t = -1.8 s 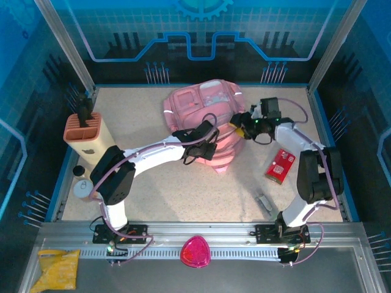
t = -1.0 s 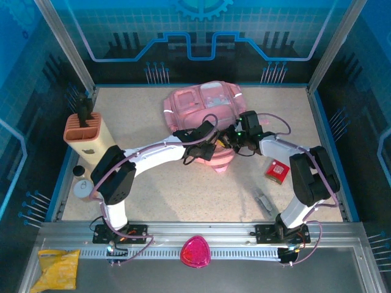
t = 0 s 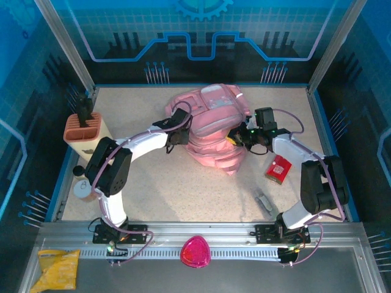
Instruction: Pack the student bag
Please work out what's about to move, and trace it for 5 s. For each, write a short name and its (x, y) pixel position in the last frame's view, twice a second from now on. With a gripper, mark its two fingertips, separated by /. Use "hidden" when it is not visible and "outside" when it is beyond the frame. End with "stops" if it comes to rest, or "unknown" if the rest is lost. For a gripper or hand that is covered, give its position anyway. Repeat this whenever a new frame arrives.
red flat box: (280, 166) (280, 166) (280, 166) (280, 166) (276, 164) (269, 161) (264, 160) (265, 160) (260, 164) (250, 170) (249, 170)
robot's left gripper: (178, 136)/(178, 136) (175, 128)/(175, 128) (171, 132)/(180, 131) (201, 153)/(212, 153) (219, 163)/(230, 162) (228, 160)/(239, 160) (244, 154)/(254, 154) (252, 155)/(261, 156) (246, 165)/(251, 166) (236, 172)/(243, 172) (238, 169)/(241, 169)
robot's right gripper: (227, 137)/(227, 138) (222, 138)/(222, 139) (223, 134)/(231, 142) (266, 146)/(281, 159) (278, 158)/(289, 172) (260, 163)/(266, 169) (267, 162)/(274, 168) (272, 159)/(279, 167) (264, 157)/(271, 164) (259, 157)/(268, 166) (252, 173)/(259, 179)

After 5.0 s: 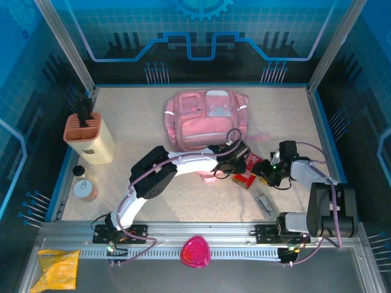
red flat box: (249, 170) (247, 170) (250, 166) (253, 163) (256, 159) (250, 160) (249, 160) (249, 160) (246, 157) (244, 152) (243, 147)
robot's left gripper: (238, 168)/(241, 168) (238, 169)/(238, 169) (238, 168)/(238, 168) (237, 167)/(239, 168) (226, 148)/(234, 150) (205, 139)/(216, 149) (207, 139)/(215, 150) (209, 137)/(211, 140) (213, 131)/(213, 132) (216, 120)/(216, 120) (205, 132)/(212, 140)
robot's right gripper: (253, 173)/(260, 179) (249, 171)/(255, 177) (247, 167)/(250, 171) (251, 169)/(251, 169) (258, 164)/(258, 165) (251, 166)/(252, 166) (251, 165)/(251, 165) (251, 165)/(251, 165) (249, 162)/(249, 162) (235, 152)/(236, 152) (240, 148)/(240, 148)

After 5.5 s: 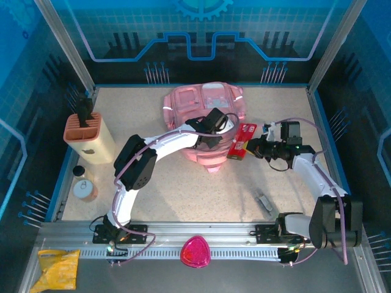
pink backpack: (205, 124) (204, 126) (202, 131) (194, 133) (194, 134) (193, 134) (193, 134) (194, 135) (194, 135) (194, 135) (200, 133)
red flat box: (241, 142) (237, 146) (228, 151) (206, 129) (205, 132) (203, 130) (202, 129) hidden hidden hidden hidden
robot's left gripper: (211, 131)/(215, 137) (214, 129)/(214, 130) (205, 114)/(205, 114) (198, 116)/(199, 116) (197, 116)/(197, 116) (198, 117)/(198, 117) (202, 123)/(202, 123) (173, 140)/(186, 139) (157, 145)/(164, 140) (165, 143)/(169, 139) (179, 143)/(181, 142)
robot's right gripper: (244, 147)/(244, 147) (248, 150)/(248, 151) (232, 155)/(232, 156) (207, 132)/(209, 134) (216, 141)/(220, 143) (205, 136)/(207, 137) (217, 139)/(223, 141) (225, 158)/(234, 160) (217, 169)/(227, 172) (213, 168)/(224, 171) (219, 149)/(230, 154)

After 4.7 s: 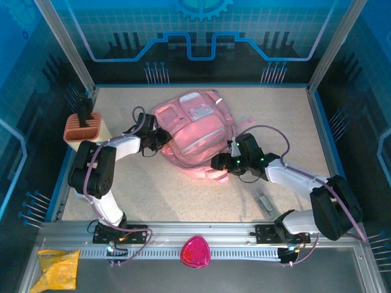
pink backpack: (195, 134) (203, 133) (209, 131) (209, 130) (212, 129) stops
robot's left gripper: (168, 141)/(170, 139) (190, 148)/(192, 147) (177, 148)/(184, 142) (173, 148)/(177, 144) (182, 144)/(183, 143) (182, 141)/(182, 141) (182, 141)/(182, 141) (182, 141)/(182, 141) (181, 141)/(181, 141) (181, 140)/(181, 140) (177, 136)/(178, 136)
robot's right gripper: (212, 164)/(222, 167) (227, 138)/(240, 144) (226, 141)/(240, 145) (217, 157)/(231, 159) (215, 160)/(230, 162) (204, 159)/(217, 157) (196, 156)/(203, 154) (196, 154)/(200, 153) (197, 153)/(198, 153) (208, 157)/(209, 157) (221, 161)/(221, 161)

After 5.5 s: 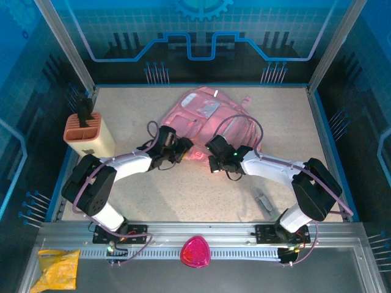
robot's left gripper: (186, 152)/(192, 146) (198, 148)/(198, 148) (186, 143)/(186, 143) (185, 137)/(185, 136) (179, 146)/(185, 139) (196, 157)/(200, 152) (197, 154)/(198, 154) (193, 152)/(193, 152) (177, 140)/(177, 140) (161, 129)/(167, 122) (189, 156)/(195, 148)
robot's right gripper: (217, 161)/(217, 161) (215, 161)/(215, 161) (227, 158)/(227, 158) (219, 162)/(219, 162) (217, 164)/(218, 164) (218, 165)/(218, 164) (218, 164)/(219, 164) (230, 159)/(230, 159) (235, 150)/(235, 150) (215, 157)/(216, 157) (215, 158)/(215, 158)

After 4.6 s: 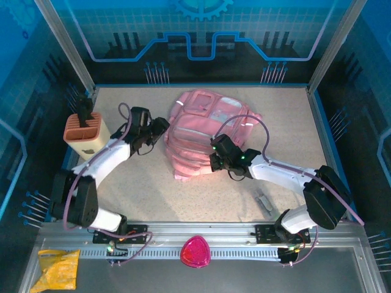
pink backpack: (207, 131) (208, 131) (207, 130) (202, 130) (199, 130) (195, 131) (195, 132) (195, 134) stops
robot's left gripper: (161, 134)/(168, 126) (192, 159)/(198, 151) (196, 152)/(196, 152) (179, 145)/(179, 145) (171, 145)/(171, 145) (166, 149)/(178, 141) (166, 154)/(186, 147) (173, 155)/(195, 150) (177, 160)/(199, 156) (178, 158)/(200, 152) (177, 157)/(198, 149)
robot's right gripper: (215, 158)/(216, 158) (215, 158)/(215, 158) (214, 160)/(214, 160) (222, 148)/(222, 148) (224, 145)/(226, 145) (206, 136)/(215, 137) (203, 136)/(207, 137) (204, 136)/(205, 136) (206, 139)/(206, 139) (203, 139)/(204, 139) (202, 138)/(202, 139)

